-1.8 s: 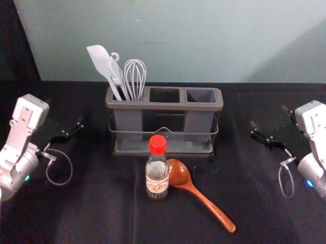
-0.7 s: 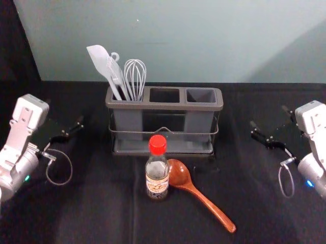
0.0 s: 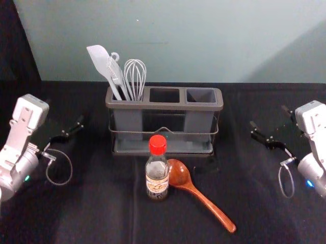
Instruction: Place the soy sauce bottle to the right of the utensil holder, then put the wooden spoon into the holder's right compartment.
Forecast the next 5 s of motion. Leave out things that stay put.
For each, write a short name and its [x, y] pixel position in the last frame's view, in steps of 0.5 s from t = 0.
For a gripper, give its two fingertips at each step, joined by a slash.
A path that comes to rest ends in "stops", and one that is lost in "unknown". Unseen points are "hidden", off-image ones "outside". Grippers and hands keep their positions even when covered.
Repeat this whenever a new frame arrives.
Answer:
robot's right gripper: [255, 125]/[284, 109] [255, 125]/[284, 109] [255, 125]/[284, 109] [255, 125]/[284, 109] [255, 125]/[284, 109] [247, 137]/[277, 121] [223, 159]/[253, 141] [177, 160]/[204, 137] [149, 161]/[174, 135] [141, 157]/[166, 131] [145, 151]/[161, 136]

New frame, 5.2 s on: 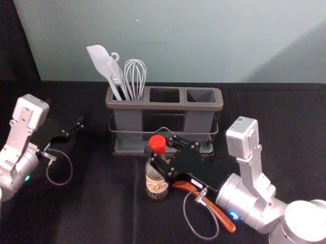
soy sauce bottle with red cap: [157, 169] [159, 162] [207, 156] [219, 143] [231, 129] [238, 122] [236, 122] [234, 123] stops
robot's right gripper: [148, 149]/[159, 138] [153, 141]/[164, 130] [205, 132]/[216, 123] [240, 119]/[251, 113] [245, 103]/[256, 97] [237, 99]/[247, 93] [236, 99]/[246, 93] [235, 100]/[246, 94] [236, 90]/[263, 77] [220, 109]/[253, 91] [178, 145]/[208, 126]

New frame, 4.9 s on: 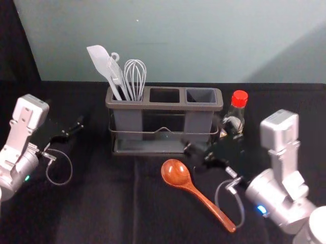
robot's right gripper: [185, 138]/[215, 119] [170, 154]/[199, 136] [171, 154]/[200, 136] [172, 165]/[200, 147] [175, 175]/[201, 155] [169, 178]/[194, 160] [164, 181]/[188, 163] [162, 184]/[186, 165] [162, 185]/[186, 166] [162, 186]/[186, 167] [163, 184]/[184, 168]

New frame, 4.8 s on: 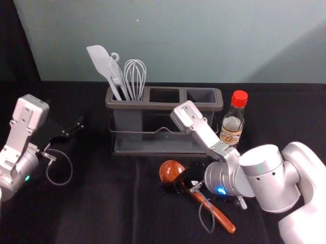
wooden spoon: [194, 193] [202, 191] [224, 167] [250, 139] [261, 128] [262, 129] [245, 94] [229, 59] [213, 37] [199, 39] [195, 56]
robot's right gripper: [164, 185]/[184, 169] [168, 182]/[189, 165] [207, 156]/[232, 139] [230, 119]/[260, 101] [238, 113]/[272, 95] [238, 113]/[271, 95] [229, 94]/[262, 75] [207, 43]/[237, 23] [194, 19]/[221, 0] [179, 23]/[205, 6] [176, 45]/[201, 29]

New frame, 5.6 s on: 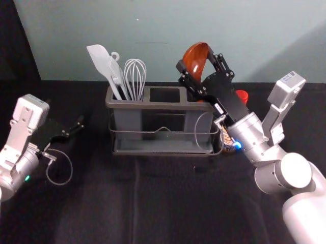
wooden spoon: [198, 80] [196, 82] [193, 90] [193, 95] stops
robot's right gripper: [181, 63]/[206, 50] [180, 65]/[204, 52] [178, 67]/[206, 52] [181, 56]/[212, 40] [205, 20]/[240, 1] [260, 5]/outside [288, 26]/outside [283, 69]/[319, 56] [273, 89]/[306, 77] [263, 100]/[294, 90] [264, 100]/[295, 89]

